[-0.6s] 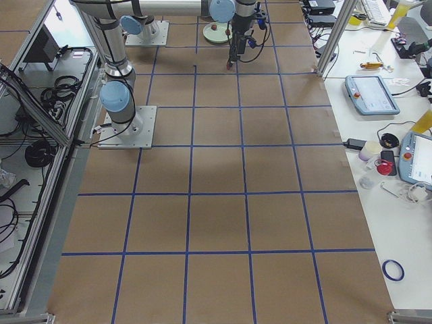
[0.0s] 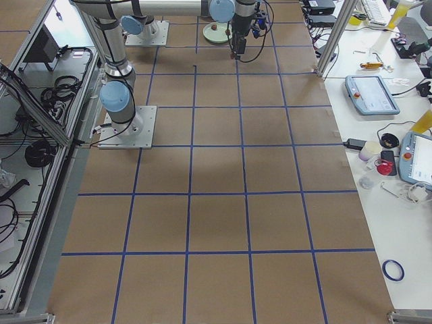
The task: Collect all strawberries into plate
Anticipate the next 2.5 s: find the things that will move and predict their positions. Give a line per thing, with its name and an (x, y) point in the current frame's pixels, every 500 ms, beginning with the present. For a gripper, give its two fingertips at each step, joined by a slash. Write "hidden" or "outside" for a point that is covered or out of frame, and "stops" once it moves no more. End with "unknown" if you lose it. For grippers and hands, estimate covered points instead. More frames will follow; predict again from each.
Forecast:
red strawberry: (233, 56) (226, 48) (219, 39) stops
robot's left gripper: (231, 46)/(231, 49) (223, 29)/(222, 32) (218, 25)/(217, 28) (226, 18)/(223, 25) (237, 1)/(237, 10) outside/(235, 2)

